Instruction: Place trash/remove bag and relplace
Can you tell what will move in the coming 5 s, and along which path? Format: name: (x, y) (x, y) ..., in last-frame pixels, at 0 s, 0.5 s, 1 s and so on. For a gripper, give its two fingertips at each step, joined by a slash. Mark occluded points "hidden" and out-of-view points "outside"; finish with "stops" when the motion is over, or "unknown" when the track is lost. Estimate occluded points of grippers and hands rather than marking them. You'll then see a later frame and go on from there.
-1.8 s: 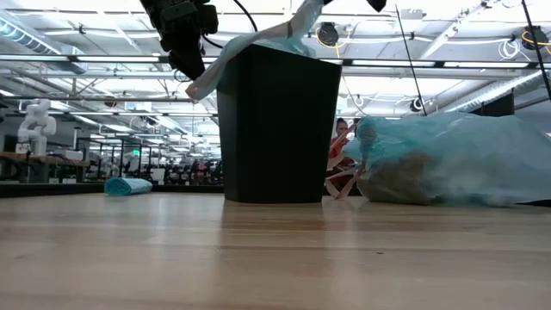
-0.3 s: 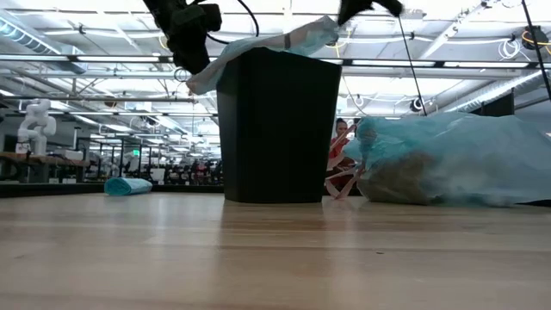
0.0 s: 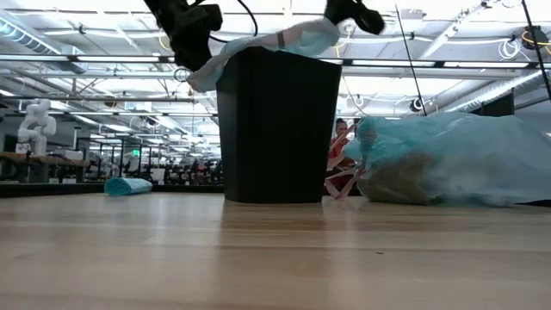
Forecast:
empty blue bin liner: (270, 77) (273, 81) (276, 81) (278, 84) (276, 87) (274, 90) (274, 89) (273, 89) (277, 89) stops
robot's left gripper: (212, 83)/(215, 77) (211, 80)/(215, 73) (199, 86)/(202, 77) (207, 94)/(210, 86) (207, 114)/(211, 110) (208, 115)/(213, 111) (209, 81)/(214, 76) (206, 83)/(213, 77) (214, 91)/(219, 83) stops
robot's right gripper: (316, 30)/(316, 30) (336, 69)/(336, 69) (335, 65)/(335, 65) (346, 82)/(346, 82) (327, 86)/(327, 86) (328, 104)/(328, 104) (340, 71)/(340, 71) (317, 63)/(318, 64) (299, 72)/(304, 80) (291, 90)/(294, 94) (294, 80)/(294, 80)

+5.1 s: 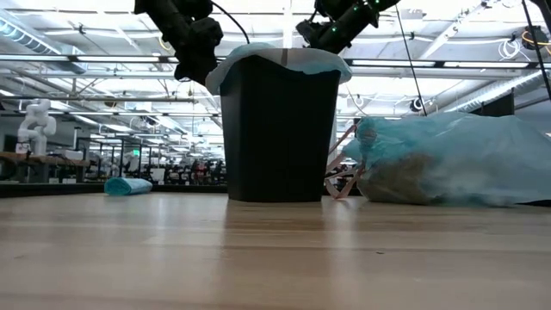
black trash bin: (278, 126) (278, 126) (278, 126) (278, 126) (278, 126) (278, 126) (276, 125) (268, 121) (258, 119) (249, 118) (244, 118)
empty blue bin liner: (278, 90) (278, 90) (278, 90) (278, 90) (278, 90) (278, 90) (274, 88) (264, 86) (258, 84) (252, 83) (247, 81)
robot's left gripper: (214, 91)/(220, 83) (214, 91)/(220, 84) (214, 92)/(220, 84) (214, 92)/(219, 84) (214, 92)/(219, 84) (214, 92)/(219, 84) (214, 92)/(219, 84) (208, 95)/(215, 90) (210, 94)/(217, 87) (217, 88)/(219, 86) (221, 80)/(224, 74)
robot's right gripper: (294, 80)/(294, 80) (286, 71)/(289, 75) (293, 90)/(296, 95) (292, 85)/(292, 85) (285, 77)/(288, 80) (294, 95)/(295, 96) (295, 90)/(295, 90) (297, 110)/(297, 110) (306, 117)/(306, 117) (301, 115)/(301, 115) (295, 112)/(295, 112)

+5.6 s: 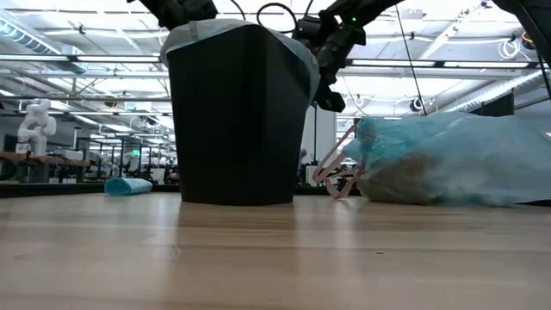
black trash bin: (238, 117) (234, 116) (232, 115) (232, 115) (233, 114) (234, 114) (234, 114) (234, 114) (234, 114) (234, 114) (258, 111)
empty blue bin liner: (241, 78) (238, 77) (237, 77) (239, 74) (240, 72) (242, 69) (244, 68) (244, 68) (244, 68) (244, 68) (268, 65)
robot's left gripper: (217, 69)/(221, 60) (203, 101)/(209, 94) (198, 116)/(204, 109) (188, 118)/(193, 107) (178, 117)/(181, 105) (182, 105)/(186, 93) (186, 78)/(188, 65) (168, 64)/(171, 52) (141, 80)/(147, 66) (164, 107)/(169, 96) (189, 101)/(194, 87)
robot's right gripper: (295, 112)/(295, 112) (296, 111)/(296, 111) (308, 107)/(308, 107) (327, 82)/(327, 82) (316, 88)/(316, 88) (328, 82)/(329, 82) (320, 24)/(323, 26) (346, 7)/(346, 7) (326, 53)/(326, 53) (324, 31)/(324, 31) (361, 6)/(361, 6)

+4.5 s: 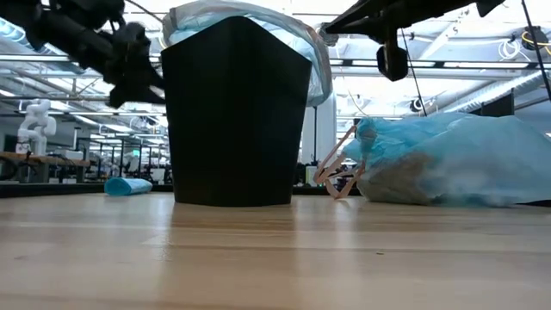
black trash bin: (234, 114) (258, 111) (270, 108) (270, 108) (270, 108) (270, 108) (270, 108) (270, 108) (270, 108) (269, 109) (266, 111)
empty blue bin liner: (244, 68) (268, 65) (282, 63) (283, 63) (278, 63) (278, 63) (278, 63) (278, 63) (276, 64) (273, 69) (268, 76)
robot's left gripper: (164, 107)/(169, 96) (189, 101)/(194, 87) (204, 79)/(209, 63) (204, 41)/(205, 20) (182, 45)/(177, 20) (180, 42)/(175, 20) (194, 42)/(189, 21) (202, 59)/(197, 38) (202, 62)/(198, 40) (202, 62)/(198, 40) (198, 80)/(196, 61)
robot's right gripper: (324, 31)/(324, 31) (361, 6)/(361, 6) outside outside outside (341, 6)/(341, 6) (348, 13)/(348, 13) (355, 11)/(355, 11) (344, 31)/(344, 31) (350, 8)/(350, 8) (334, 78)/(334, 78)

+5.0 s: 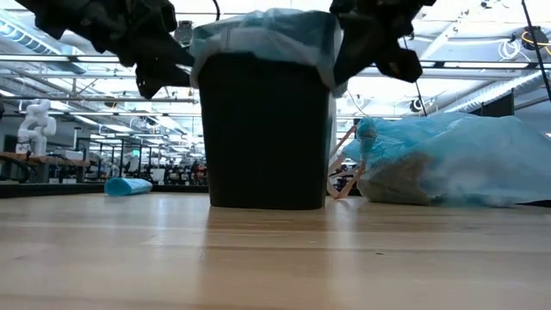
robot's left gripper: (198, 80)/(196, 61) (193, 107)/(192, 89) (192, 55)/(187, 34) (184, 65)/(177, 49) (179, 60)/(171, 48) (172, 88)/(163, 79) (163, 109)/(160, 102) (139, 108)/(135, 101) (129, 115)/(124, 108) (132, 111)/(128, 104) (130, 109)/(120, 99)
robot's right gripper: (334, 78)/(334, 78) (335, 94)/(335, 94) (382, 35)/(382, 35) (389, 37)/(389, 37) (428, 34)/(428, 34) (418, 79)/(418, 80) (400, 108)/(400, 108) (409, 112)/(409, 112) (426, 98)/(426, 98) (440, 75)/(440, 75) (440, 73)/(440, 73)

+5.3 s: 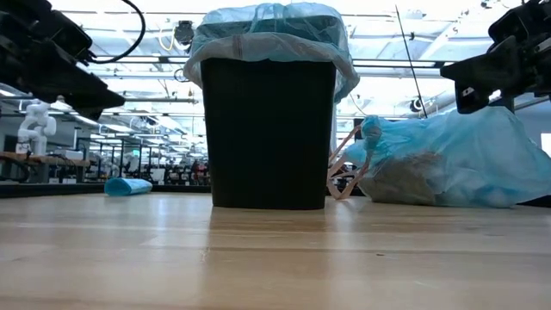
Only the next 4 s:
robot's left gripper: (122, 105)/(105, 92) (138, 81)/(123, 69) (140, 79)/(124, 66) (140, 105)/(125, 94) stops

